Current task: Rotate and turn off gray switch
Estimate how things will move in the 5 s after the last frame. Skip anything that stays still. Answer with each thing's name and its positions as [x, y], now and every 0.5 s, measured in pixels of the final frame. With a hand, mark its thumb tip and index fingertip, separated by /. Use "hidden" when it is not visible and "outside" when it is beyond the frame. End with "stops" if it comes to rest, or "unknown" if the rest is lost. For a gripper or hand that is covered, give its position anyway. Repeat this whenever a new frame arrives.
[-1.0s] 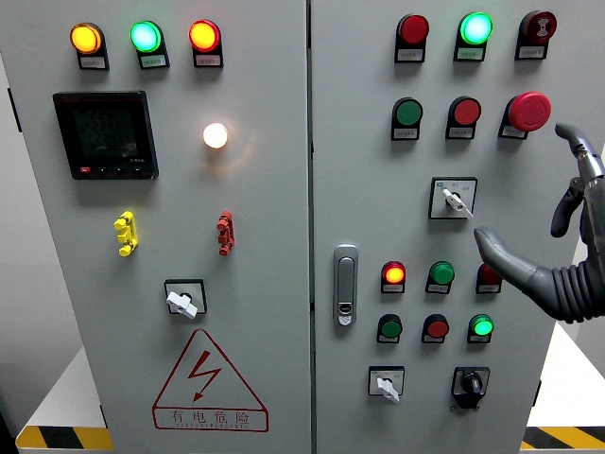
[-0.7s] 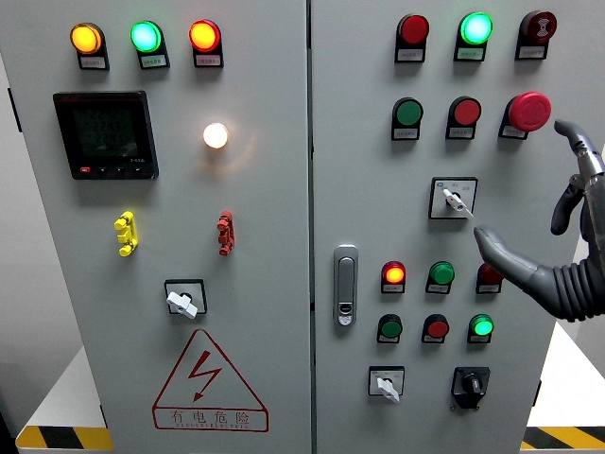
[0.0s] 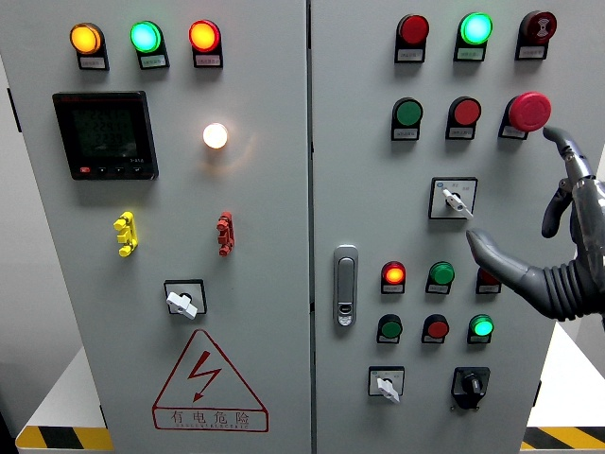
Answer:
gray five-fingered robot hand: [471, 233]/[545, 131] [463, 230]/[520, 166] [457, 232]/[504, 200] [443, 226]/[488, 202] [434, 222]/[480, 204] [430, 223]/[475, 207] [427, 222]/[473, 211] [425, 220]/[471, 212] [422, 218]/[469, 212] [420, 215]/[467, 211] [422, 212]/[466, 211]

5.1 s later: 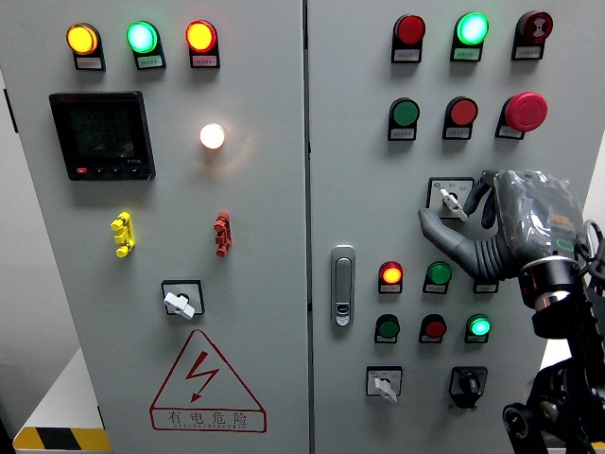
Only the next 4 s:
gray five-fingered robot hand: [423, 212]/[466, 211] [438, 202]/[466, 212] [442, 201]/[469, 216] [445, 199]/[468, 216] [451, 195]/[468, 216] [462, 190]/[474, 204] [467, 201]/[481, 192] [482, 229]/[511, 166] [503, 236]/[545, 144]

